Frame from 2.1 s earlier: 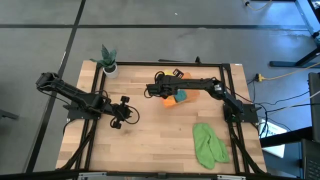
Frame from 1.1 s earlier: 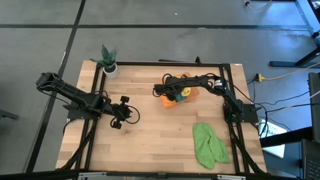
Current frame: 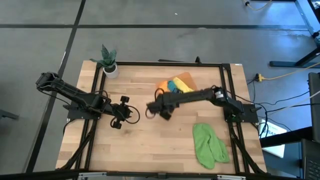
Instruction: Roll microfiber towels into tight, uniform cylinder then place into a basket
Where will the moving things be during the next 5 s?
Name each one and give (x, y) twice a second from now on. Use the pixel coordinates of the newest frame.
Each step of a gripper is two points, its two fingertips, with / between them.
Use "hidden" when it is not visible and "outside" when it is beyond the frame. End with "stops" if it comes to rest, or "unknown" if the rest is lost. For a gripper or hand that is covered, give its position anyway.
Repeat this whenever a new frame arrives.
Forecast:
yellow rolled towel: (183, 87) (183, 87) (183, 79) (183, 72) stops
orange basket: (178, 89) (178, 89) (177, 80) (176, 73) stops
orange rolled towel: (166, 93) (166, 93) (166, 82) (165, 73) stops
teal rolled towel: (175, 91) (175, 91) (175, 81) (175, 73) stops
robot's left gripper: (132, 113)/(131, 116) (132, 113)/(131, 116) (132, 113)/(131, 116) (132, 113)/(131, 116) (132, 113)/(131, 116) (135, 116)/(134, 120) (143, 121)/(142, 125) (165, 128)/(163, 132) (179, 133)/(177, 136) (193, 139)/(191, 142) (195, 128)/(193, 132)
robot's right gripper: (172, 104)/(175, 98) (172, 120)/(175, 114) (176, 104)/(179, 99) (176, 89)/(178, 84) (177, 94)/(179, 89) (177, 105)/(180, 99) (189, 118)/(194, 113) (196, 127)/(201, 122) (192, 121)/(197, 116) (195, 122)/(200, 116) (197, 123)/(201, 118)

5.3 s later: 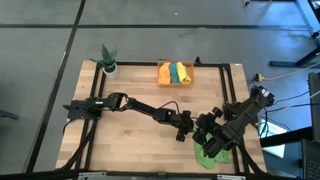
robot's left gripper: (192, 128)/(192, 132) (191, 110)/(191, 114) (192, 125)/(192, 129) (195, 126)/(194, 129) (196, 125)/(195, 129) (195, 124)/(195, 127) (193, 125)/(193, 128) (193, 129)/(193, 132) (195, 125)/(195, 128) (196, 126)/(196, 129) (196, 123)/(196, 126)
robot's right gripper: (195, 121)/(200, 116) (199, 124)/(203, 118) (199, 125)/(203, 119) (199, 125)/(203, 119) (198, 126)/(203, 119) (197, 127)/(201, 121) (201, 133)/(205, 127) (208, 141)/(211, 135) (206, 141)/(210, 135) (205, 143)/(208, 137) (203, 144)/(207, 138)

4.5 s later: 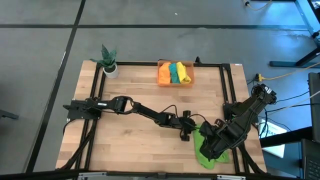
green microfiber towel: (209, 145) (209, 145) (208, 143) (201, 140) (187, 133) (177, 127) (175, 125) stops
robot's left gripper: (196, 126)/(196, 129) (196, 123)/(196, 126) (193, 121)/(193, 123) (185, 122)/(185, 122) (163, 116)/(163, 116) (152, 114)/(152, 114) (153, 113)/(152, 114) (154, 110)/(153, 112) (141, 113)/(141, 116) (125, 123)/(126, 126) (121, 132)/(121, 135)
robot's right gripper: (205, 143)/(208, 137) (203, 144)/(207, 138) (203, 143)/(206, 137) (200, 141)/(204, 135) (198, 140)/(202, 134) (198, 140)/(202, 134) (198, 140)/(202, 134) (197, 139)/(201, 133) (194, 138)/(197, 131) (177, 146)/(179, 139) (169, 146)/(171, 140)

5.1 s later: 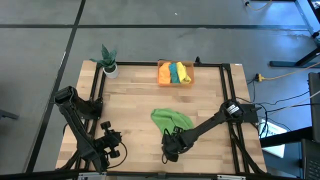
green microfiber towel: (173, 125) (172, 131) stops
robot's left gripper: (121, 132)/(121, 135) (121, 133)/(122, 135) (121, 132)/(122, 135) (121, 132)/(122, 135) (121, 132)/(122, 135) (121, 132)/(122, 135) (121, 132)/(122, 135) (131, 128)/(131, 130) (141, 122)/(141, 125) (151, 122)/(152, 124) (149, 126)/(149, 128)
robot's right gripper: (170, 147)/(172, 141) (173, 156)/(174, 149) (173, 163)/(172, 156) (172, 159)/(172, 152) (174, 158)/(174, 151) (177, 155)/(178, 148) (177, 151)/(177, 151) (176, 149)/(176, 149) (175, 150)/(175, 150) (177, 152)/(177, 151) (178, 153)/(178, 152)

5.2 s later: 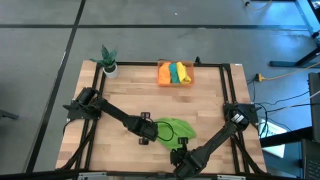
green microfiber towel: (172, 133) (172, 132) (172, 132) (172, 132) (169, 129) (159, 121) (153, 110) (154, 97) (159, 115) (160, 127) (161, 129)
robot's left gripper: (149, 127)/(149, 129) (149, 122)/(149, 125) (148, 120)/(148, 123) (147, 121)/(148, 122) (144, 116)/(144, 116) (137, 103)/(137, 103) (125, 82)/(125, 82) (128, 96)/(128, 96) (128, 128)/(128, 128) (131, 150)/(131, 150) (131, 151)/(131, 151)
robot's right gripper: (178, 153)/(178, 152) (178, 153)/(178, 152) (178, 153)/(178, 152) (177, 153)/(177, 152) (179, 145)/(179, 145) (171, 130)/(171, 130) (171, 93)/(171, 93) (173, 95)/(174, 95) (185, 132)/(185, 131) (181, 152)/(181, 151) (181, 153)/(181, 153)

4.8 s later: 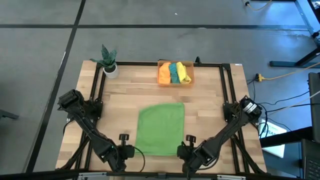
green microfiber towel: (161, 129) (161, 128) (161, 121) (161, 116) stops
robot's left gripper: (130, 152)/(130, 152) (135, 143)/(135, 143) (138, 120)/(138, 120) (140, 108)/(140, 108) (140, 104)/(140, 105) (140, 104)/(141, 107) (140, 116)/(141, 119) (139, 114)/(140, 116) (142, 115)/(143, 118) (143, 117)/(143, 120) (141, 121)/(142, 124)
robot's right gripper: (182, 154)/(182, 154) (178, 144)/(178, 143) (179, 118)/(179, 117) (180, 107)/(180, 107) (178, 109)/(179, 107) (179, 106)/(182, 102) (177, 121)/(179, 116) (171, 130)/(173, 126) (171, 132)/(173, 127) (174, 129)/(176, 124) (174, 127)/(177, 123)

